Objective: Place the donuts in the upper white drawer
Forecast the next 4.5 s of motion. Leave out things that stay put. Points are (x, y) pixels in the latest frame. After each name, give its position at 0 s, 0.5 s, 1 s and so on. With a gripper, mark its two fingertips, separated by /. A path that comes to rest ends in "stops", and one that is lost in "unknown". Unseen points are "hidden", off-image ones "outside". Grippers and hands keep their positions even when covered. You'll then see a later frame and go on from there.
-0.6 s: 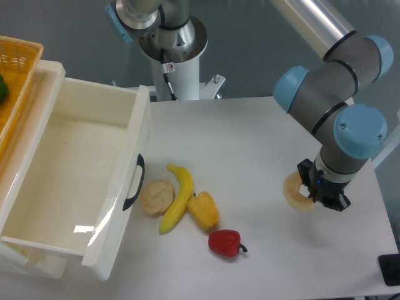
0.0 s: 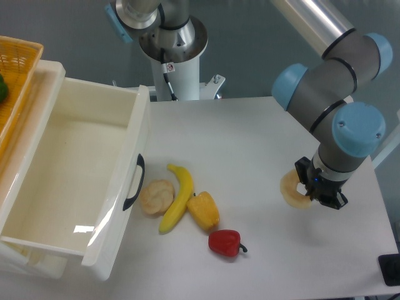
tan ring donut: (298, 189) (247, 176) (197, 162) (142, 153) (82, 152) (91, 190) (94, 216) stops
gripper: (312, 197)/(312, 197) (277, 180)/(277, 180) (224, 171)/(224, 171) (152, 157)/(152, 157) (98, 163)/(92, 156) (99, 174)/(75, 145) (99, 174)/(72, 142) (186, 178)/(148, 153) (272, 193)/(235, 171) (308, 200)/(276, 177)

